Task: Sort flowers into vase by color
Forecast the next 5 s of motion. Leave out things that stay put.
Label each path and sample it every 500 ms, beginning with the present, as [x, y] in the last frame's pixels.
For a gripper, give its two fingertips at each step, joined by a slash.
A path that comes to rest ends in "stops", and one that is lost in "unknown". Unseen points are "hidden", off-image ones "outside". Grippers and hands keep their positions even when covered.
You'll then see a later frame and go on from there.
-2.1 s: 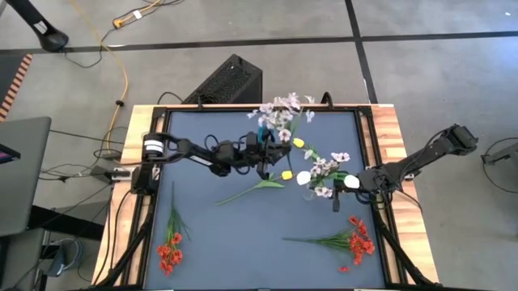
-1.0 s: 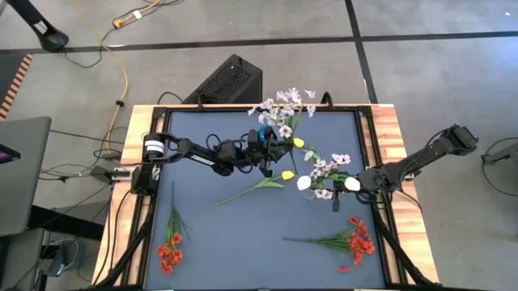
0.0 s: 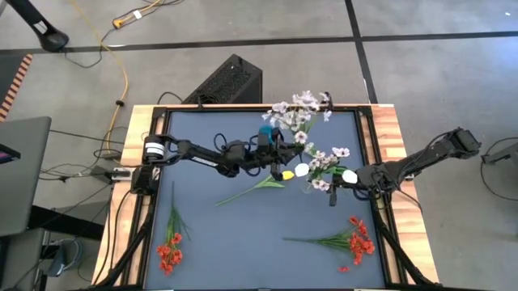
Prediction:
white blossom bunch: [299, 118] [306, 128] [314, 138] [320, 149] [320, 154] [315, 155] [314, 154] [313, 148] [315, 128] [333, 103] [346, 96]
clear glass vase with white flowers: [319, 175] [319, 176] [318, 177] [318, 177] [318, 176] [318, 175] [319, 174] [319, 171] [320, 154] [331, 128] [340, 119]
robot's left gripper: [304, 147]/[304, 147] [313, 152]/[313, 152] [315, 159]/[315, 159] [316, 167]/[316, 167] [315, 175]/[315, 175] [313, 178]/[313, 178] [312, 176]/[312, 182] [292, 166]/[291, 175] [260, 151]/[261, 159] [251, 152]/[253, 160] [253, 151]/[254, 159]
robot's right gripper: [308, 180]/[309, 171] [308, 181]/[309, 172] [308, 182]/[309, 172] [308, 181]/[309, 172] [308, 179]/[309, 170] [307, 178]/[309, 169] [308, 177]/[309, 168] [307, 175]/[309, 166] [307, 156]/[311, 148] [322, 119]/[329, 114] [330, 122]/[338, 119]

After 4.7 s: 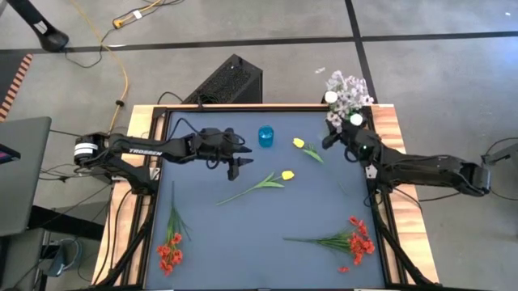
white blossom bunch: [345, 95] [347, 97] [344, 102] [342, 102] [337, 104] [327, 108] [331, 105] stops
clear glass vase with white flowers: [338, 118] [341, 120] [338, 126] [337, 127] stops
robot's left gripper: [252, 152]/[253, 160] [254, 150]/[255, 158] [254, 153]/[256, 161] [255, 155]/[256, 163] [255, 155]/[256, 163] [255, 155]/[256, 163] [256, 155]/[257, 164] [256, 155]/[257, 164] [255, 157]/[256, 165] [248, 178]/[249, 186] [250, 183]/[250, 193]
robot's right gripper: [326, 119]/[334, 115] [330, 124]/[338, 121] [327, 127]/[337, 122] [326, 129]/[338, 124] [326, 131]/[341, 124] [323, 134]/[337, 126] [325, 138]/[340, 129] [327, 141]/[342, 131] [324, 151]/[337, 142] [323, 183]/[332, 172] [325, 214]/[330, 200]

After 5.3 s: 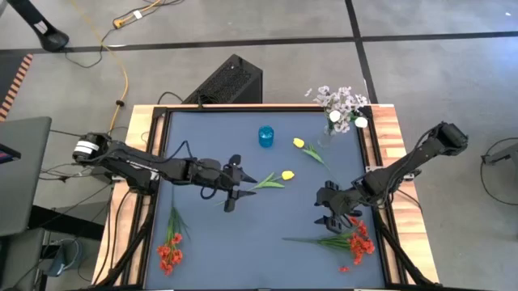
spreading red flower bunch: [344, 242] [344, 242] [344, 241] [344, 239] [345, 235] [345, 235] [344, 237] [337, 243] [316, 229] [267, 179] [275, 162]
robot's left gripper: [257, 184]/[256, 194] [295, 217]/[293, 226] [309, 243]/[305, 251] [311, 241]/[308, 250] [311, 233]/[308, 242] [313, 228]/[311, 237] [308, 225]/[306, 234] [298, 225]/[298, 225] [275, 214]/[275, 214] [245, 193]/[245, 193] [264, 185]/[264, 185]
robot's right gripper: [315, 223]/[316, 207] [324, 228]/[326, 211] [329, 229]/[332, 212] [328, 227]/[331, 209] [327, 227]/[331, 210] [327, 227]/[331, 210] [326, 226]/[330, 209] [323, 222]/[326, 205] [321, 209]/[323, 189] [307, 200]/[309, 181] [272, 198]/[274, 177]

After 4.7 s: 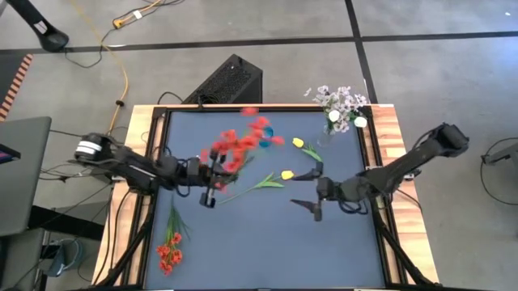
spreading red flower bunch: [240, 150] [298, 171] [300, 170] [298, 167] [288, 164] [280, 156] [280, 156] [282, 151] [273, 114] [259, 82] [266, 93]
robot's left gripper: [238, 177]/[238, 177] [275, 189]/[275, 189] [278, 188]/[278, 189] [279, 185]/[279, 186] [282, 177]/[281, 186] [289, 175]/[287, 185] [287, 177]/[286, 184] [287, 180]/[287, 180] [281, 147]/[281, 147] [267, 113]/[267, 113] [270, 119]/[270, 119]
robot's right gripper: [291, 200]/[292, 180] [265, 203]/[267, 182] [265, 196]/[268, 180] [267, 190]/[267, 189] [275, 188]/[276, 187] [277, 186]/[277, 185] [277, 185]/[277, 184] [276, 188]/[279, 178] [286, 189]/[292, 175] stops

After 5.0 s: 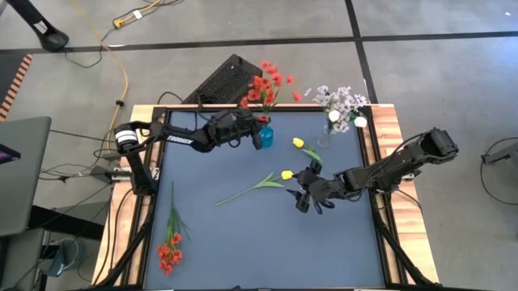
spreading red flower bunch: [266, 93] [268, 95] [277, 104] [280, 107] stops
compact red flower bunch: [172, 238] [172, 238] [172, 238] [172, 238] [172, 238] [172, 238] [171, 237] [171, 233] [170, 230] [193, 231] [222, 233]
robot's left gripper: [270, 119]/[270, 119] [272, 122]/[272, 123] [270, 122]/[272, 125] [266, 123]/[269, 129] [244, 142]/[247, 147] [215, 182]/[219, 187] [179, 193]/[185, 197] [167, 205]/[173, 207] [186, 200]/[186, 200] [245, 193]/[245, 193] [260, 199]/[260, 199]
robot's right gripper: [287, 190]/[292, 177] [286, 195]/[292, 181] [286, 195]/[291, 181] [287, 195]/[292, 181] [287, 197]/[292, 182] [289, 208]/[290, 192] [285, 206]/[285, 190] [286, 207]/[285, 191] [284, 207]/[283, 190] [283, 218]/[277, 203] [279, 199]/[274, 187]

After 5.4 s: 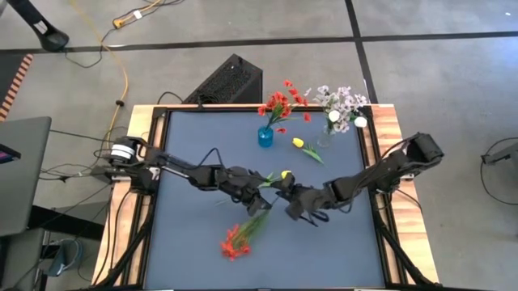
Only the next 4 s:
compact red flower bunch: [245, 234] [243, 231] [243, 236] [246, 234] [242, 203] [239, 173] [238, 167] [242, 149] [243, 110]
robot's left gripper: [272, 207]/[272, 207] [271, 204]/[271, 204] [273, 204]/[273, 206] [272, 183]/[271, 191] [265, 178]/[263, 188] [270, 172]/[270, 183] [270, 179]/[270, 180] [266, 165]/[266, 165] [258, 122]/[258, 122]
robot's right gripper: [276, 194]/[271, 185] [276, 197]/[274, 194] [276, 204]/[276, 203] [287, 208]/[287, 207] [283, 187]/[283, 185] [269, 183]/[268, 182] [268, 181]/[268, 178] [274, 185]/[274, 172] [282, 195]/[282, 181]

